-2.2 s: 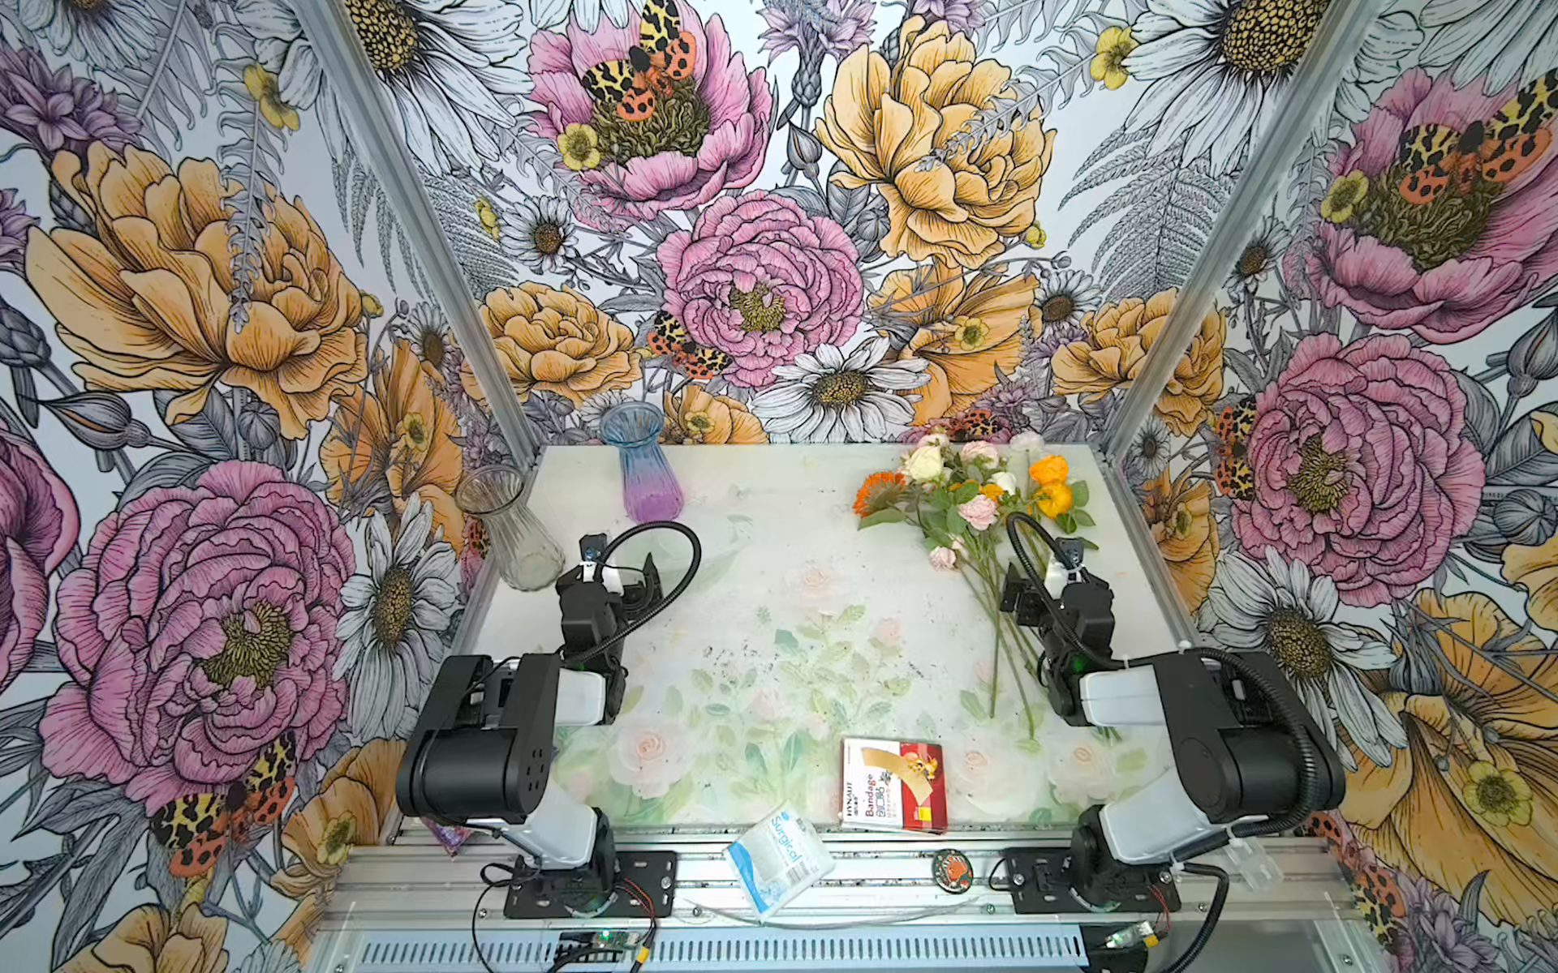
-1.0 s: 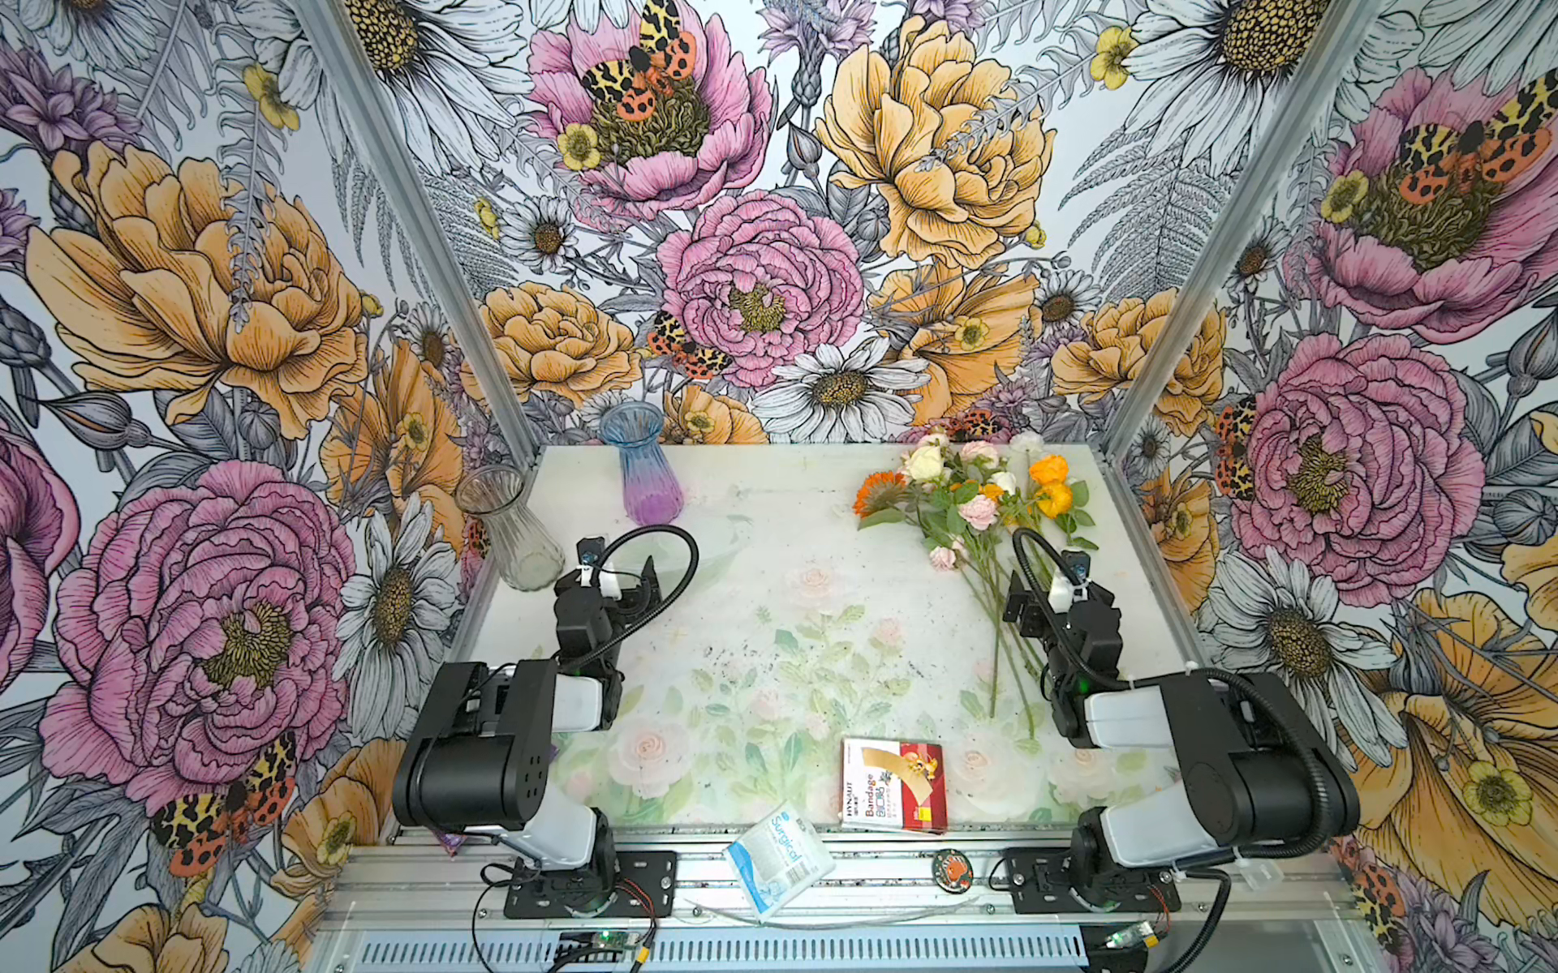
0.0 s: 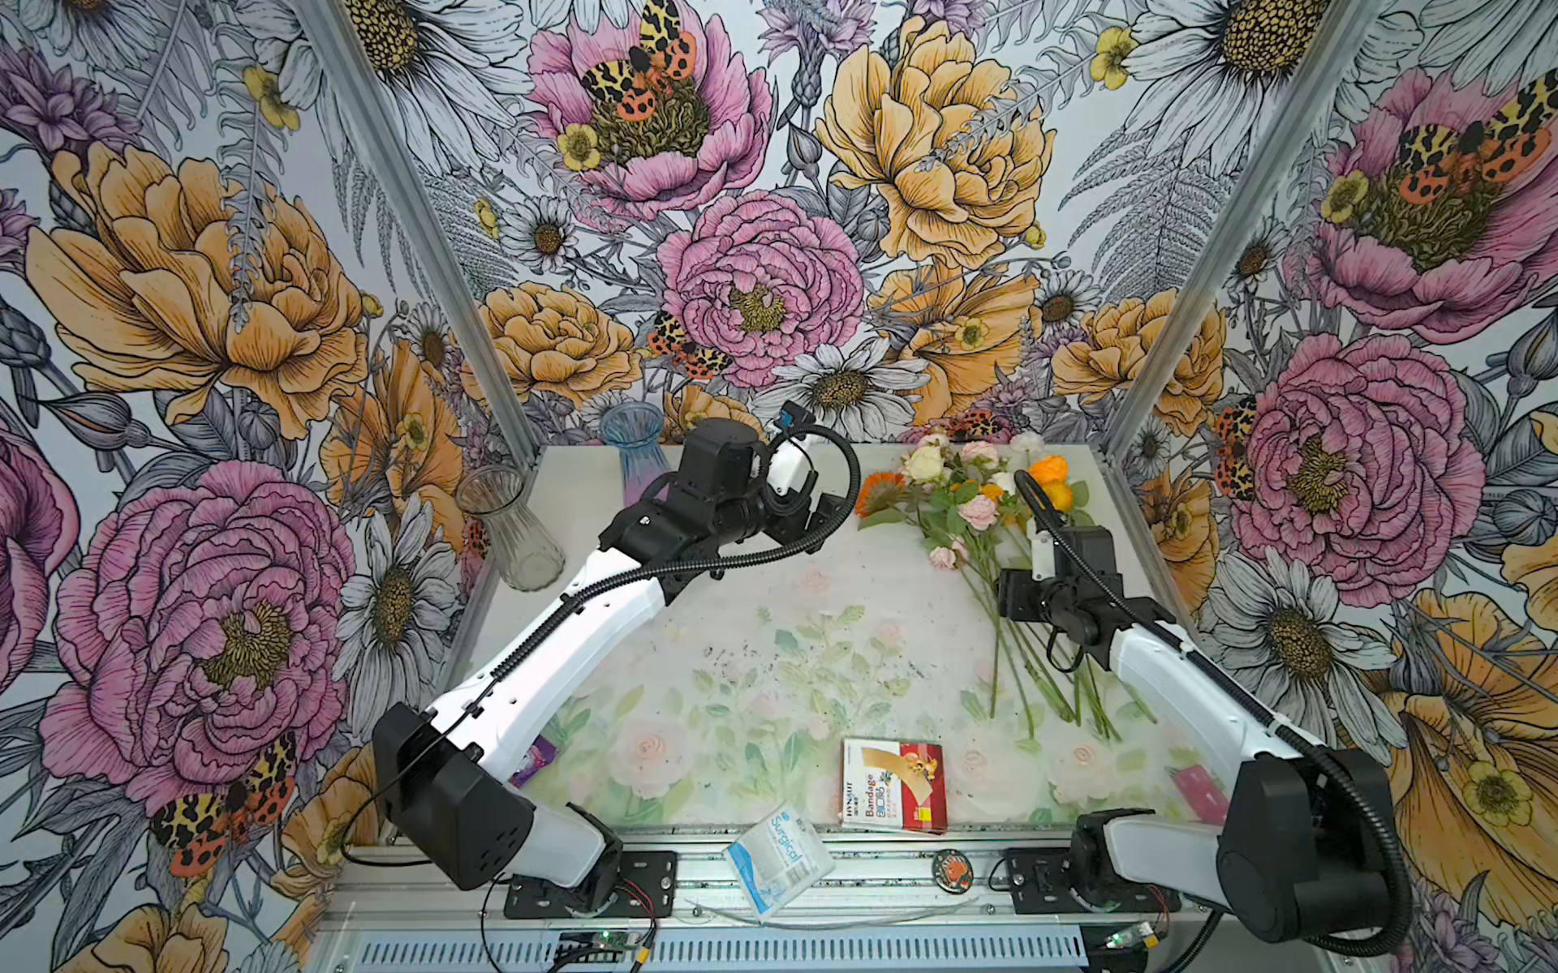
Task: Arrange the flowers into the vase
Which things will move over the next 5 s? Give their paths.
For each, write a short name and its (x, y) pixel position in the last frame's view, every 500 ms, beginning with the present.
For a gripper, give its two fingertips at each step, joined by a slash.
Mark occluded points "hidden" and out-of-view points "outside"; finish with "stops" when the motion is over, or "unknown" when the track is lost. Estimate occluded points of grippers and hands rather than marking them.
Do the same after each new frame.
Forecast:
blue and purple glass vase: (643, 465) (643, 465) (643, 465) (643, 465) (643, 465) (644, 465) (648, 468) (648, 469) (648, 469) (704, 505) (772, 557)
robot's left gripper: (788, 468)/(845, 504) (660, 521)/(723, 525) (623, 494)/(684, 490) (621, 485)/(679, 481) (616, 484)/(672, 479) (616, 454)/(671, 451) (620, 444)/(675, 442) (621, 436)/(664, 436) (618, 441)/(654, 441) (668, 467)/(706, 473) (787, 524)/(825, 545)
robot's right gripper: (995, 585)/(1035, 587) (879, 581)/(916, 567) (770, 523)/(814, 487) (747, 552)/(781, 509) (743, 558)/(775, 515) (741, 560)/(771, 516) (743, 560)/(774, 518) (744, 562)/(775, 521) (744, 563)/(774, 522) (775, 558)/(810, 523) (879, 624)/(924, 598)

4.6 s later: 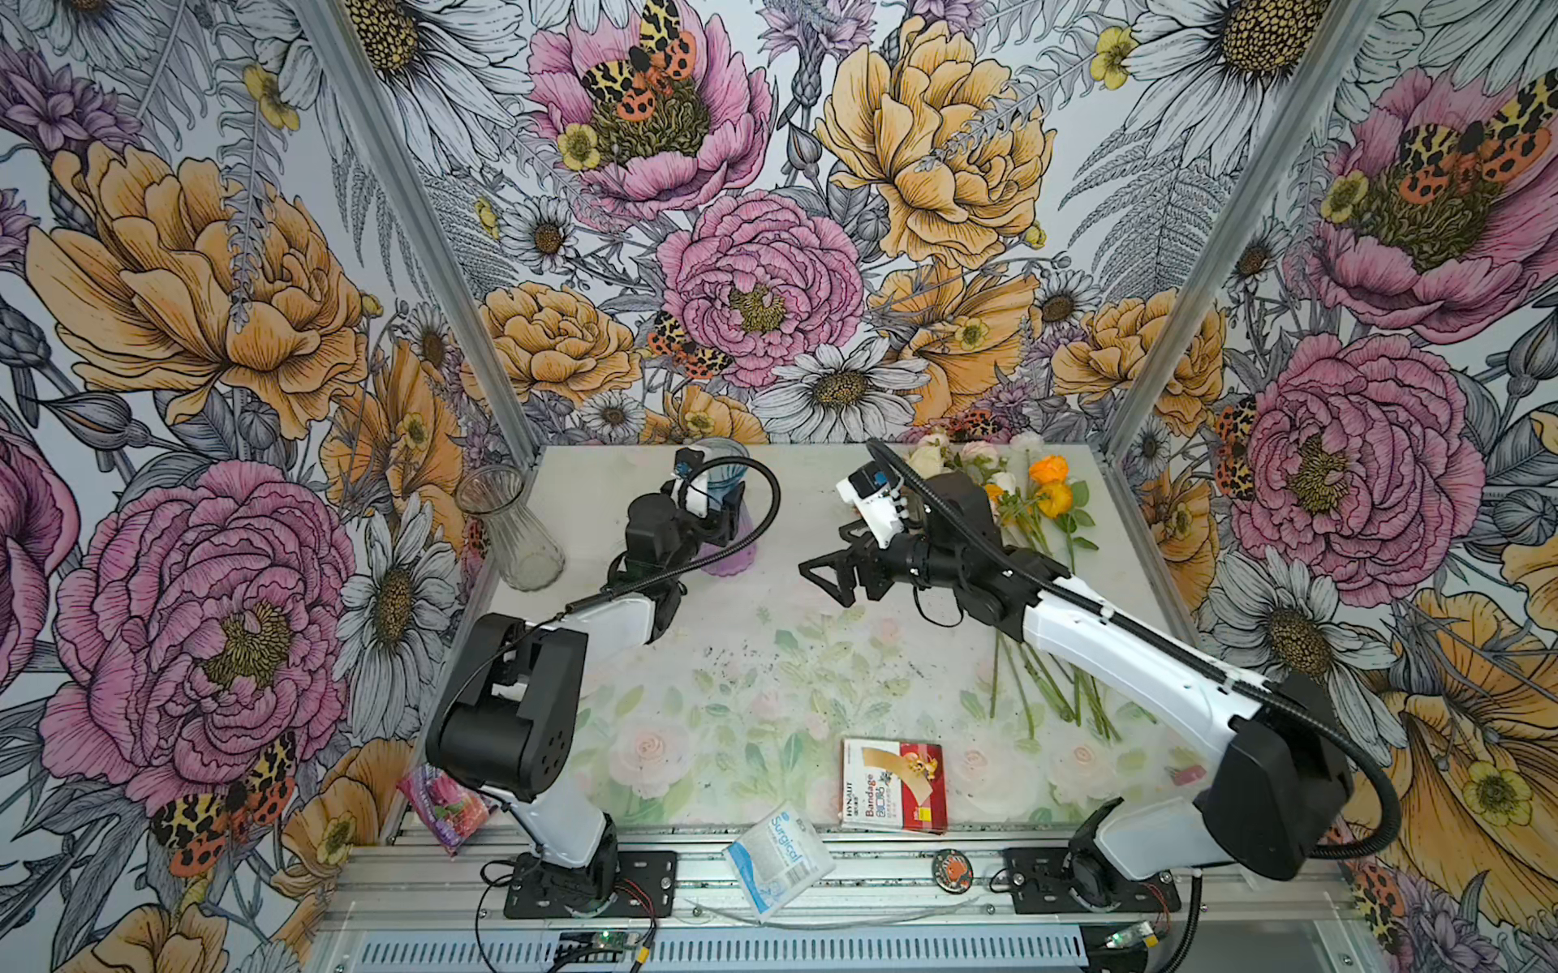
blue and purple glass vase: (718, 513) (785, 568) (800, 589) stops
orange gerbera flower: (930, 550) (930, 550) (930, 550) (930, 550) (930, 550) (930, 550) (930, 550) (930, 550) (931, 548) (940, 539) (953, 522)
robot's left gripper: (702, 473)/(740, 483) (788, 534)/(827, 555) (790, 558)/(829, 578) (785, 563)/(826, 583) (774, 551)/(834, 578) (758, 576)/(817, 606) (712, 585)/(775, 601) (804, 497)/(860, 541) (820, 507)/(862, 549) (835, 504)/(874, 544) (838, 505)/(877, 546)
robot's right gripper: (799, 568)/(837, 534) (883, 638)/(929, 615) (882, 647)/(927, 626) (880, 647)/(926, 626) (879, 647)/(925, 626) (920, 610)/(971, 606) (977, 579)/(1026, 586) (983, 592)/(1016, 592) (983, 593)/(1001, 592) (990, 595)/(994, 595) (990, 581)/(993, 581)

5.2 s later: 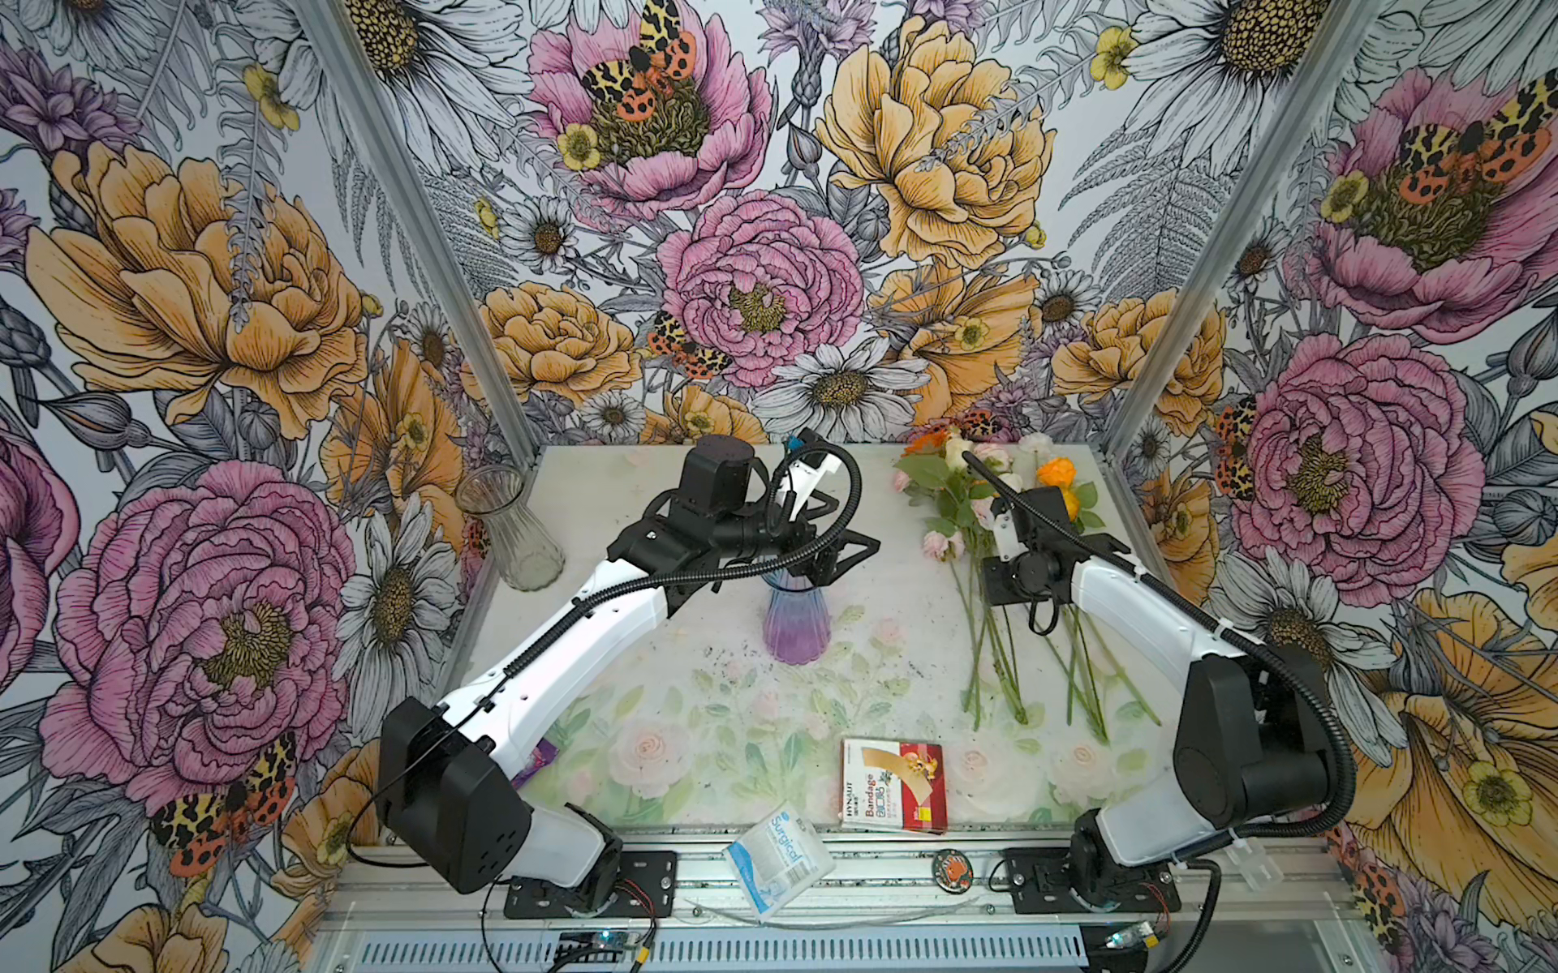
orange gerbera flower: (954, 513) (907, 447) (836, 362) (768, 287) (740, 353) (725, 365) (698, 430) (676, 481) stops
robot's left gripper: (839, 506)/(877, 546) (835, 506)/(873, 547) (745, 485)/(779, 528) (711, 491)/(740, 542) (710, 490)/(738, 543) (714, 492)/(741, 545) (714, 492)/(741, 544) (715, 493)/(742, 544) (778, 521)/(795, 582) (880, 598)/(895, 674) (892, 601)/(913, 675)
robot's right gripper: (993, 584)/(996, 584) (989, 506)/(991, 506) (906, 423)/(908, 422) (793, 450)/(795, 449) (781, 488)/(783, 487) (778, 488)/(781, 486) (774, 521)/(777, 519) (764, 542)/(779, 531) (920, 506)/(963, 506) (987, 573)/(1009, 580) (984, 570)/(998, 575)

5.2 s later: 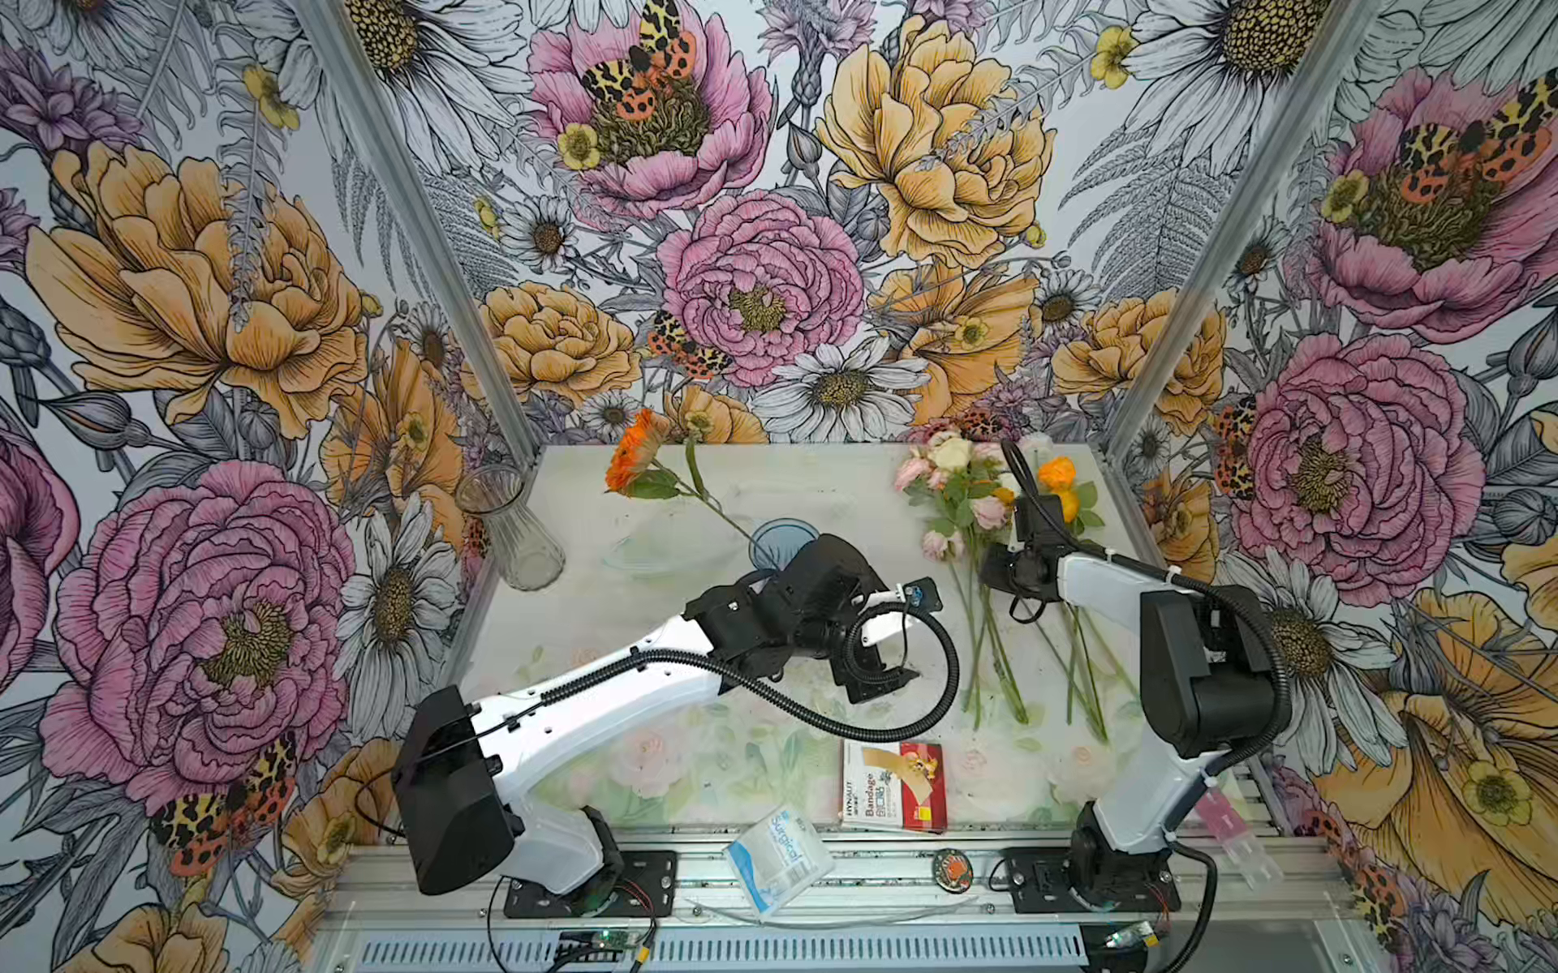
pale pink two-bloom flower: (998, 530) (998, 530) (998, 528) (1004, 516) (1018, 471) (998, 359) (934, 251) (872, 178) (837, 251) (784, 324) (770, 353)
robot's left gripper: (892, 601)/(913, 676) (891, 602)/(912, 678) (892, 605)/(911, 681) (891, 608)/(909, 685) (890, 608)/(907, 685) (878, 590)/(899, 668) (799, 513)/(839, 585) (755, 491)/(799, 559) stops
robot's right gripper: (987, 571)/(1001, 575) (982, 567)/(996, 572) (985, 569)/(988, 570) (1006, 564)/(1009, 564) (1037, 551)/(1041, 551) (1020, 468)/(1024, 468) (921, 403)/(924, 403) (859, 364)/(863, 363) (834, 413)/(838, 412) (800, 471)/(804, 470) (790, 494)/(794, 492)

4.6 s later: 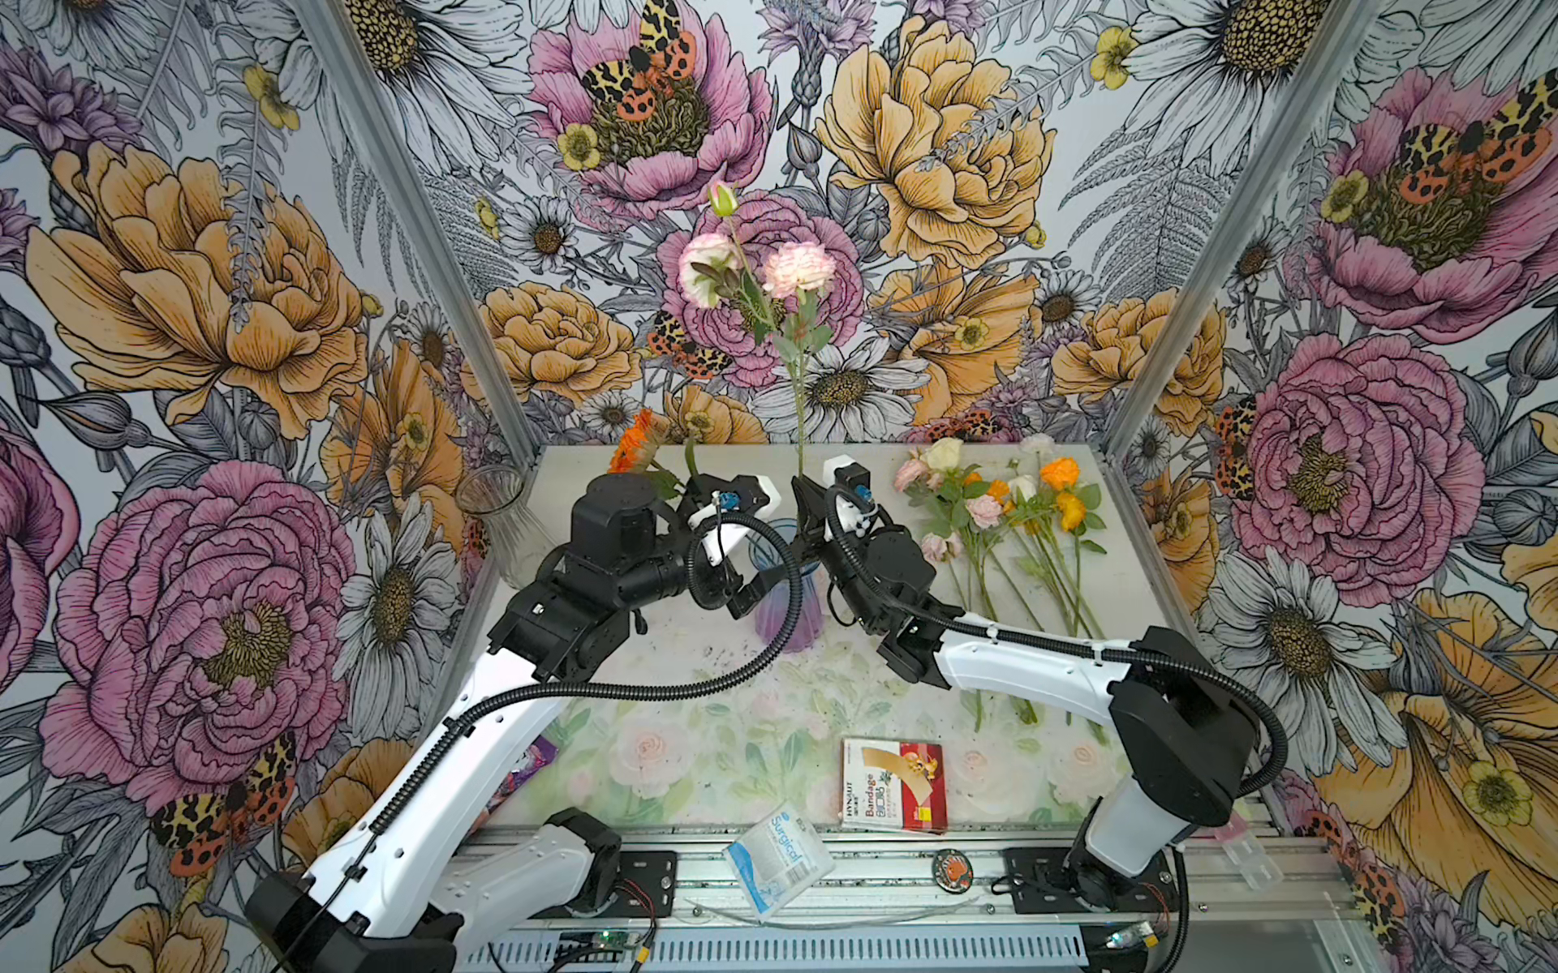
pale pink two-bloom flower: (772, 338) (769, 357) (765, 377) (758, 389) (752, 388) stops
robot's left gripper: (755, 493)/(797, 562) (755, 493)/(797, 562) (757, 497)/(798, 565) (757, 497)/(798, 565) (780, 509)/(817, 582) (876, 575)/(901, 654) stops
robot's right gripper: (795, 480)/(798, 479) (792, 499)/(795, 498) (788, 513)/(795, 510) (790, 513)/(801, 510) (863, 505)/(912, 499) (1015, 544)/(1047, 550) (985, 589)/(999, 590) (976, 574)/(988, 575) (975, 577)/(987, 578) (977, 577)/(983, 578) (987, 565)/(990, 566)

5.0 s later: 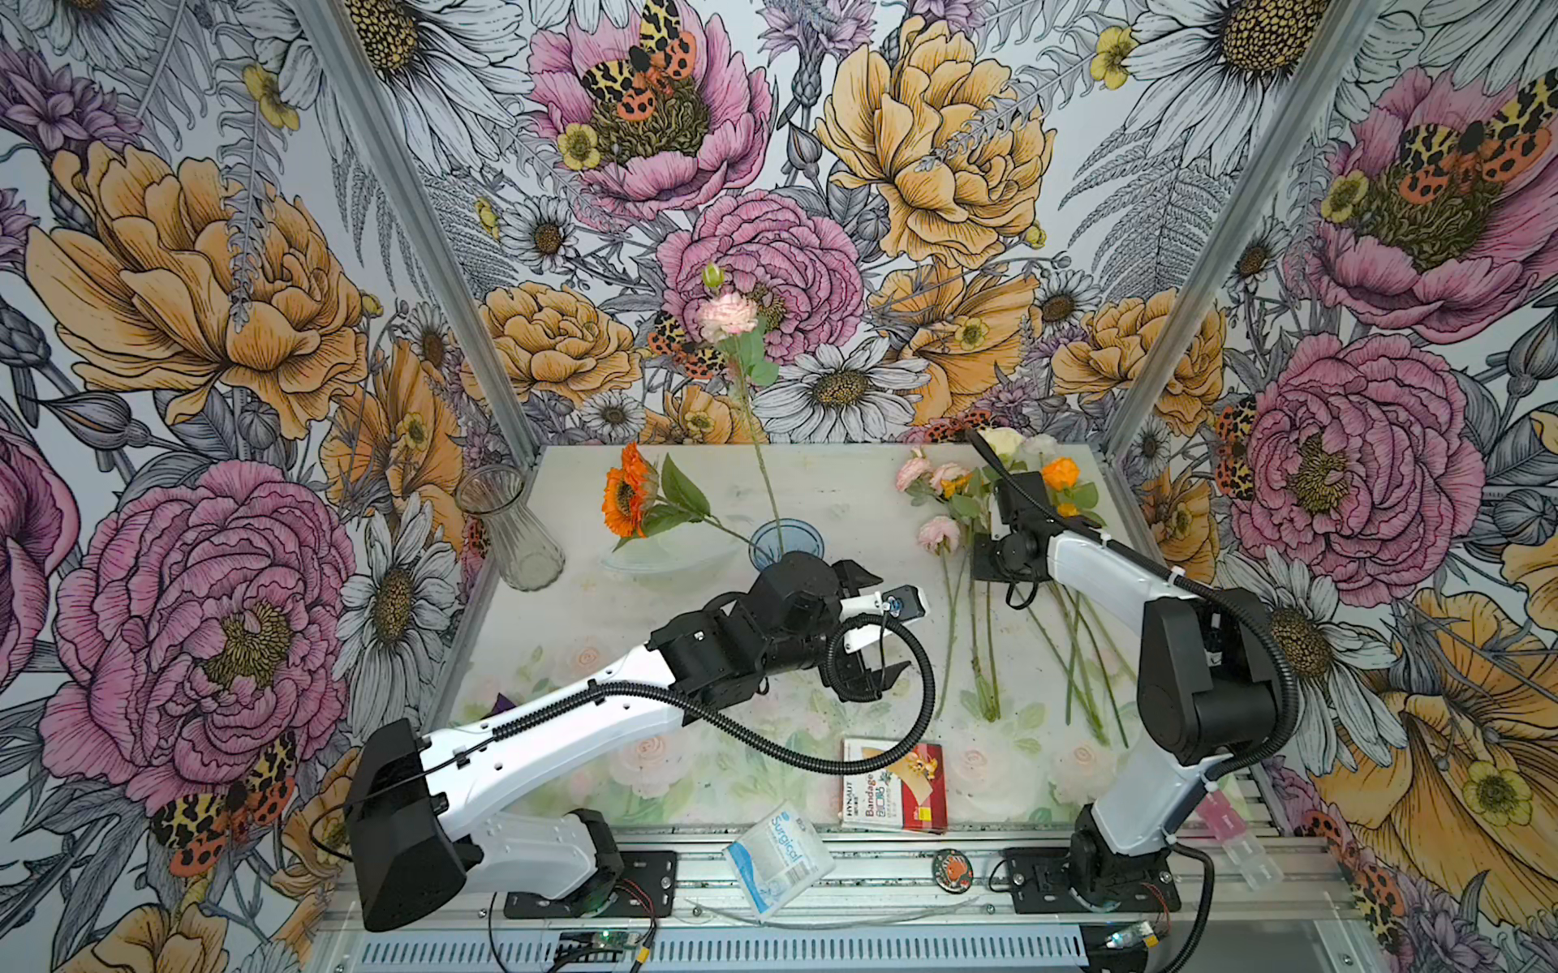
cream white rose: (993, 521) (1024, 468) (1021, 374) (1004, 323) (966, 333) (903, 370) (864, 398) (859, 410) (871, 444) (880, 447) (891, 455)
robot's left gripper: (880, 584)/(905, 662) (878, 581)/(902, 660) (812, 530)/(844, 611) (786, 516)/(821, 594) stops
robot's right gripper: (987, 565)/(990, 566) (1028, 541)/(1031, 541) (965, 442)/(968, 442) (903, 407)/(906, 407) (862, 421)/(865, 421) (829, 457)/(832, 456) (798, 501)/(801, 501) (801, 511)/(805, 510) (798, 516)/(808, 514) (776, 524)/(822, 516) (804, 531)/(865, 520)

